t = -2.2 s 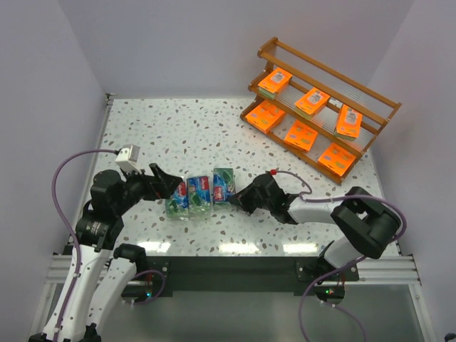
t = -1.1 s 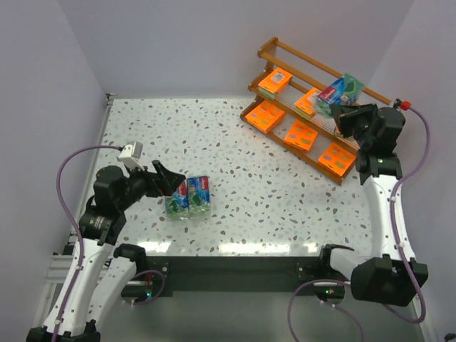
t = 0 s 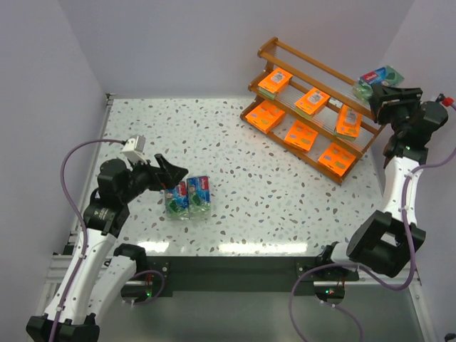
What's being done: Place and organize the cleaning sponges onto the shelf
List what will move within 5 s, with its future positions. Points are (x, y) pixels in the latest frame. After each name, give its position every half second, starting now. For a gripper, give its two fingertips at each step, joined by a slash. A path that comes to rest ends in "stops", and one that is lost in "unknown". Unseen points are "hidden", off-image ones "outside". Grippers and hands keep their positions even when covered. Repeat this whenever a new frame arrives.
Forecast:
robot's left gripper: (167, 169)/(186, 169) (166, 169)/(185, 169) (164, 169)/(184, 169) (169, 163)/(188, 163) (197, 107)/(213, 111) (186, 139)/(203, 145) (184, 149)/(201, 155) (187, 150)/(204, 157) (188, 149)/(205, 155) (187, 145)/(203, 152) (187, 145)/(203, 151)
robot's right gripper: (373, 85)/(371, 97) (345, 100)/(343, 120) (272, 163)/(280, 177) (259, 183)/(270, 196) (267, 178)/(280, 189) (330, 97)/(336, 119) (382, 80)/(381, 107) (384, 68)/(385, 95) (379, 77)/(382, 100) (373, 84)/(377, 102) (371, 91)/(371, 91)

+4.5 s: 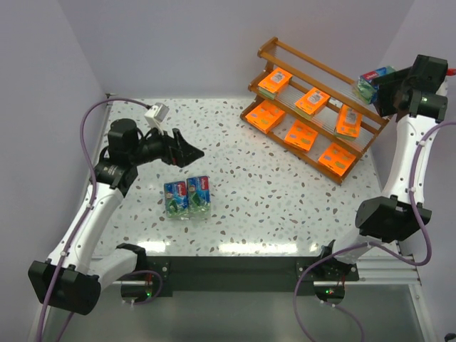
green sponge pack in blue wrapper: (199, 196) (199, 196) (199, 196) (199, 196) (199, 196) (199, 196) (199, 196) (199, 196) (198, 195) (228, 145) (278, 82)
robot's left gripper: (187, 145)/(203, 152) (187, 145)/(203, 151) (188, 144)/(203, 149) (187, 148)/(203, 153) (187, 148)/(202, 153) (187, 148)/(202, 153) (171, 150)/(190, 150) (154, 160)/(176, 155) (150, 166)/(173, 161) (151, 170)/(174, 165) (154, 169)/(176, 164)
robot's right gripper: (373, 84)/(377, 102) (371, 91)/(371, 91) (374, 89)/(374, 89) (368, 100)/(368, 100) (371, 101)/(371, 101) (374, 94)/(379, 113) (285, 144)/(297, 156) (214, 200)/(230, 206) (199, 199)/(210, 204) (221, 183)/(221, 183) (293, 70)/(293, 70)

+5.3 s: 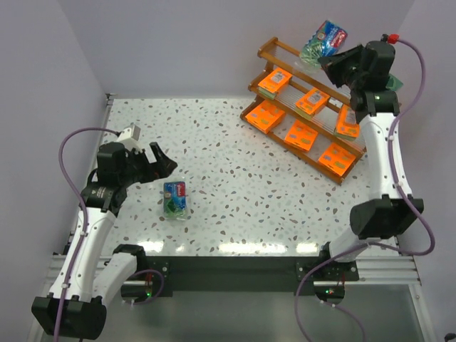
green sponge pack in blue wrapper: (323, 45) (334, 54) (331, 63) stops
green sponge pack in blue wrapper: (175, 199) (175, 199) (175, 199) (175, 199) (175, 199) (175, 199) (176, 198) (209, 122) (290, 15) (287, 36) (288, 42)
robot's left gripper: (153, 168)/(175, 163) (153, 168)/(175, 163) (153, 168)/(175, 163) (151, 168)/(173, 163) (146, 169)/(168, 161) (140, 176)/(163, 167) (140, 178)/(163, 169) (139, 178)/(162, 169) (141, 175)/(164, 166) stops
robot's right gripper: (322, 59)/(322, 59) (333, 66)/(333, 66) (330, 64)/(335, 77) (302, 85)/(311, 98) (208, 206)/(223, 209) (182, 206)/(196, 211) (181, 210)/(182, 211) (209, 141)/(210, 141) (286, 26)/(286, 26) (284, 48)/(284, 48) (285, 45)/(288, 50)

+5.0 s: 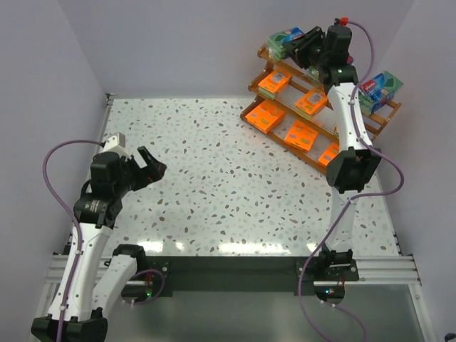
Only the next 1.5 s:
robot's left gripper: (141, 175)/(164, 165) (140, 175)/(163, 166) (151, 167)/(172, 162) (155, 153)/(175, 151)
robot's right gripper: (285, 44)/(288, 51) (294, 24)/(300, 37) (282, 111)/(292, 119) (288, 179)/(303, 185)

